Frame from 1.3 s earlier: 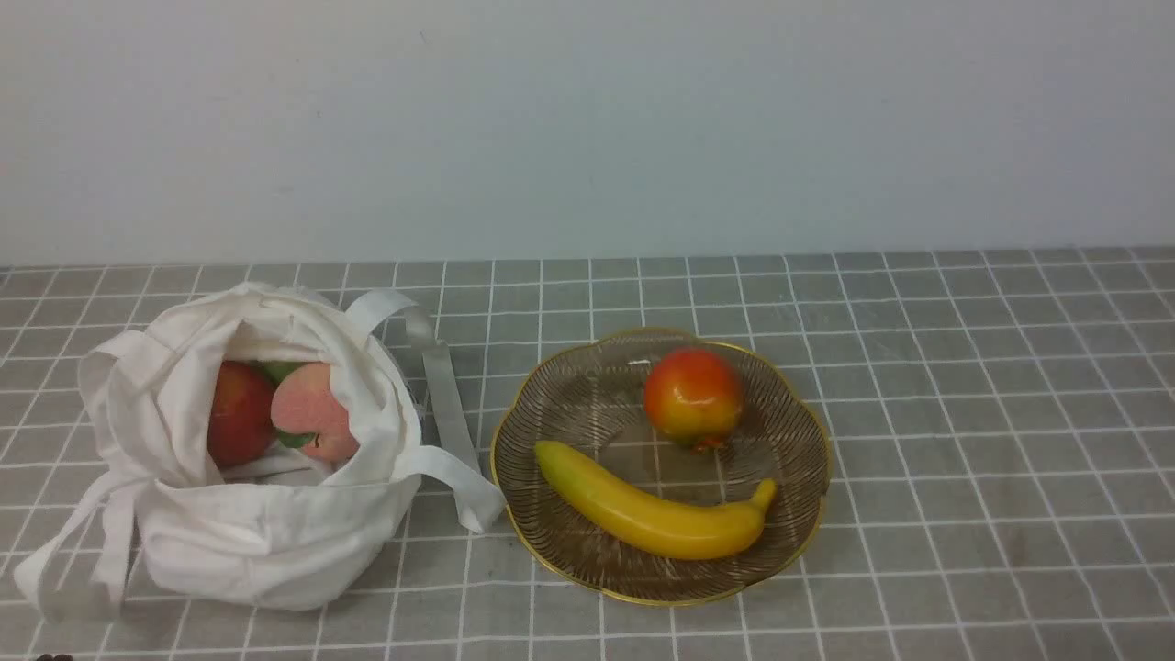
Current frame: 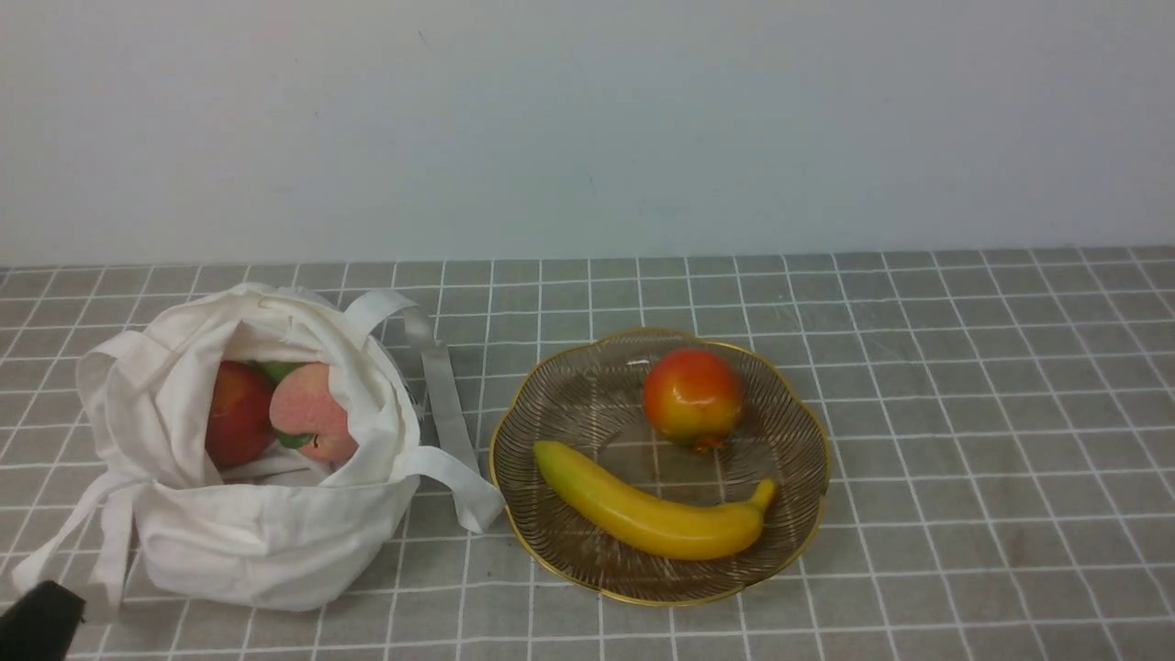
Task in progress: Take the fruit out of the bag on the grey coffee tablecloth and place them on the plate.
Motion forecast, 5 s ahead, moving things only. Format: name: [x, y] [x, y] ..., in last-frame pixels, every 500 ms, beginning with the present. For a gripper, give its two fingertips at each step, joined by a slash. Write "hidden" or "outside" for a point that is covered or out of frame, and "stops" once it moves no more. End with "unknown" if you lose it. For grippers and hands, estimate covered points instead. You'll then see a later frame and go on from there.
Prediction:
pink peach with green leaf: [318, 411] [318, 411] [318, 411] [318, 411] [331, 411] [336, 408] [329, 421] [332, 406] [405, 353] [525, 386] [591, 408]
robot's left gripper: [70, 607]/[70, 607] outside [187, 396]/[190, 396] [235, 379]/[303, 384] [299, 385]/[372, 401] [310, 371]/[377, 387] [298, 407]/[362, 423] [224, 390]/[297, 413] [338, 314]/[412, 334] [550, 346]/[615, 366] [541, 384]/[622, 410]

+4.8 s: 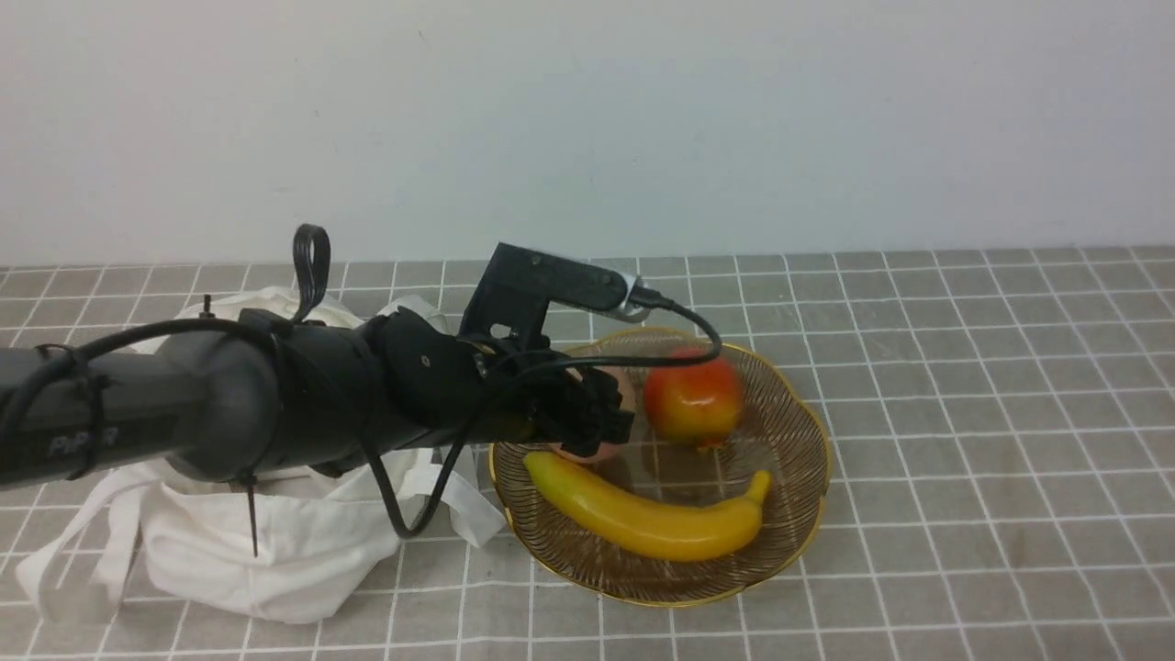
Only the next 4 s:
robot's left gripper: [553, 386]/[615, 405] [546, 337]/[628, 362] [407, 83]/[408, 83] outside outside outside outside stops

